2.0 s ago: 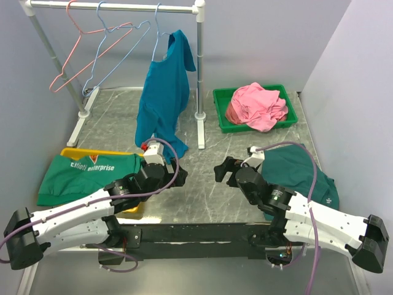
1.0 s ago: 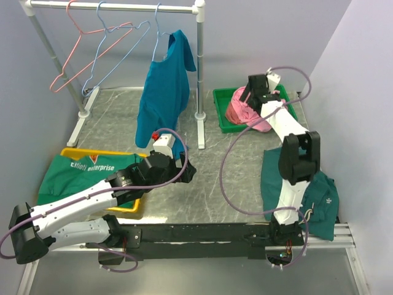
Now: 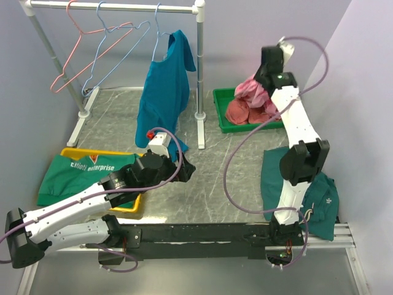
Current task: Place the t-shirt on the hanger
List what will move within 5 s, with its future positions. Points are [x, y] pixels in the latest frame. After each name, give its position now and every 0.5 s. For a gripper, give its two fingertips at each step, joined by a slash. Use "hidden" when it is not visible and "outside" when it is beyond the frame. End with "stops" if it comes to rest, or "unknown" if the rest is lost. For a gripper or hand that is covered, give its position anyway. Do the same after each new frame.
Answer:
pink t-shirt: [259, 96] [253, 90] [240, 112] [221, 147] [203, 177] [201, 181] [202, 180] [207, 168] [221, 134] [224, 129] [218, 151]
robot's left gripper: [175, 165]/[194, 167] [177, 163]/[196, 166] [173, 160]/[192, 163] [159, 156]/[178, 155] [166, 160]/[186, 158] [198, 144]/[216, 145] [210, 153]/[224, 156] [205, 136]/[205, 136] [180, 78]/[180, 78] [190, 95]/[190, 95] [209, 160]/[218, 164]
robot's right gripper: [263, 77]/[263, 77] [268, 38]/[268, 38] [252, 54]/[252, 54] [186, 156]/[187, 156] [215, 146]/[232, 149] [227, 155]/[235, 159] [234, 172]/[234, 172] [239, 145]/[239, 145] [265, 90]/[265, 90] [249, 118]/[249, 118] [232, 170]/[244, 174]

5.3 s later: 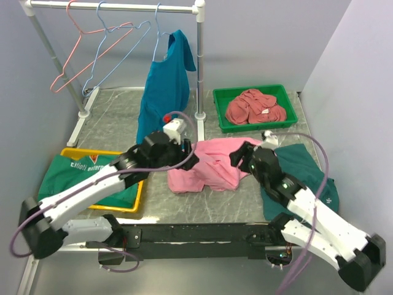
pink t-shirt: [214, 164] [216, 163] [219, 163] [216, 150] [208, 128] [207, 128] [214, 163] [211, 170] [209, 176] stops
robot's left gripper: [187, 156]/[199, 160] [181, 189]/[192, 193] [184, 184]/[195, 188] [185, 187]/[185, 187] [179, 137]/[179, 137] [149, 68]/[149, 68] [190, 149]/[190, 149] [188, 161]/[197, 164] [146, 97]/[164, 100] [91, 57]/[110, 54] [86, 58]/[102, 56]
robot's right gripper: [231, 154]/[242, 158] [231, 163]/[241, 165] [228, 170]/[238, 172] [233, 170]/[234, 170] [245, 116]/[245, 116] [291, 52]/[291, 52] [255, 124]/[255, 124] [244, 140]/[254, 144] [241, 129]/[253, 134] [227, 135]/[239, 138] [219, 136]/[232, 138]

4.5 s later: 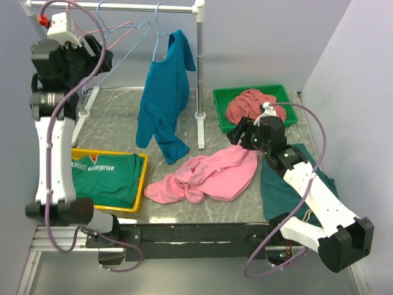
light blue wire hanger: [111, 47] [111, 47] [111, 47] [115, 46] [118, 46] [117, 46] [114, 55] [102, 65] [144, 101] [192, 144] [187, 172]
robot's left gripper: [91, 56]/[111, 53] [85, 58]/[102, 55] [94, 65]/[106, 64] [103, 66]/[108, 66] [116, 64]/[116, 64] [117, 65]/[117, 65] [114, 68]/[114, 68] [106, 92]/[106, 92] [135, 103]/[135, 103] [182, 159]/[182, 159] [172, 187]/[172, 187]
robot's right gripper: [228, 135]/[240, 138] [220, 136]/[233, 138] [218, 136]/[231, 138] [218, 137]/[231, 138] [218, 137]/[232, 138] [219, 137]/[232, 138] [219, 136]/[233, 138] [221, 135]/[235, 136] [231, 137]/[244, 138] [238, 165]/[247, 167] [234, 159]/[243, 163]

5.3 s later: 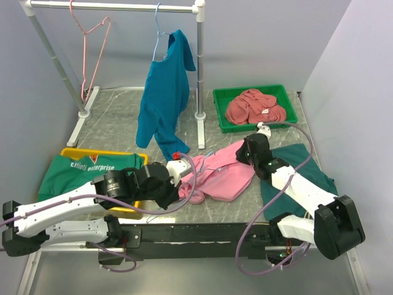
light blue wire hanger: [189, 183] [196, 176] [204, 172] [212, 166] [217, 161] [221, 167] [225, 165] [228, 163] [229, 166] [230, 168] [234, 170]
robot's left gripper: [178, 198]/[178, 198] [181, 190]/[181, 190] [189, 186]/[189, 186] [199, 184]/[199, 184] [204, 177]/[204, 177] [210, 180]/[210, 180] [215, 175]/[215, 175] [220, 172]/[220, 172] [221, 174]/[221, 174] [208, 153]/[219, 161] [200, 170]/[210, 175]
robot's right gripper: [237, 152]/[238, 152] [239, 148]/[239, 148] [239, 146]/[239, 146] [237, 141]/[237, 141] [233, 136]/[233, 136] [235, 147]/[243, 149] [241, 146]/[249, 147] [231, 142]/[240, 141] [236, 141]/[236, 141] [240, 145]/[240, 145] [246, 149]/[246, 149]

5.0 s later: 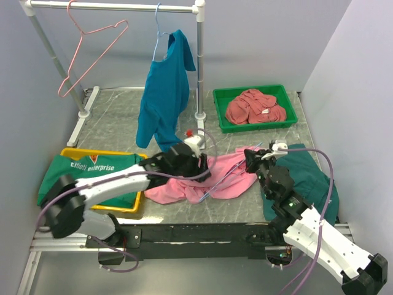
pink t-shirt: [208, 178] [208, 178] [208, 178] [209, 177] [211, 172] [212, 168] [210, 161] [206, 162] [204, 156] [205, 153] [199, 177]
light blue wire hanger: [234, 170] [235, 170] [235, 170] [236, 157] [237, 145] [238, 136] [226, 127] [215, 128] [216, 118] [220, 113] [203, 145]
robot's left gripper: [200, 171]/[210, 175] [212, 175]/[222, 180] [213, 176]/[213, 176] [204, 161]/[204, 161] [196, 160]/[196, 160] [195, 146]/[195, 146] [196, 138]/[196, 138] [192, 137]/[194, 138] [178, 121]/[192, 132] [150, 105]/[166, 119] [169, 157]/[181, 167]
robot's right gripper: [246, 149]/[246, 149] [248, 150]/[248, 150] [248, 150]/[248, 150] [252, 138]/[252, 138] [259, 122]/[259, 122] [254, 117]/[254, 117] [243, 97]/[243, 97] [223, 104]/[223, 104] [225, 86]/[225, 86] [250, 71]/[250, 71] [208, 116]/[208, 116]

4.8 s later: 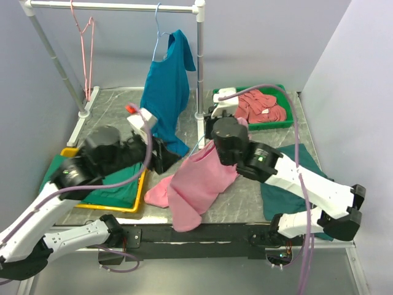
pink t-shirt: [200, 178] [197, 177] [193, 179] [188, 181] [190, 180] [187, 183] [182, 184] [171, 179] [160, 171] [161, 167] [166, 174]
light blue wire hanger: [204, 145] [200, 145] [195, 143] [188, 141] [181, 148] [172, 152] [162, 150] [146, 139] [129, 128] [136, 119] [150, 132]
teal t-shirt with its hanger: [165, 96] [165, 96] [165, 96] [165, 96] [165, 96] [167, 97] [169, 95] [168, 87] [169, 77] [168, 76] [166, 84]
robot's left gripper: [167, 144]/[181, 156] [173, 168]/[184, 177] [173, 175]/[173, 175] [167, 178]/[167, 178] [163, 190]/[163, 190] [155, 196]/[155, 196] [151, 196]/[151, 196] [137, 190]/[137, 190] [120, 180]/[120, 180] [124, 166]/[124, 166] [132, 178]/[132, 178]
robot's right gripper: [210, 113]/[210, 113] [204, 117]/[204, 117] [201, 120]/[201, 120] [183, 124]/[203, 117] [146, 83]/[168, 76] [134, 101]/[155, 95] [163, 97]/[182, 95] [180, 92]/[193, 92] [190, 88]/[198, 88] [191, 89]/[206, 88] [187, 103]/[201, 102]

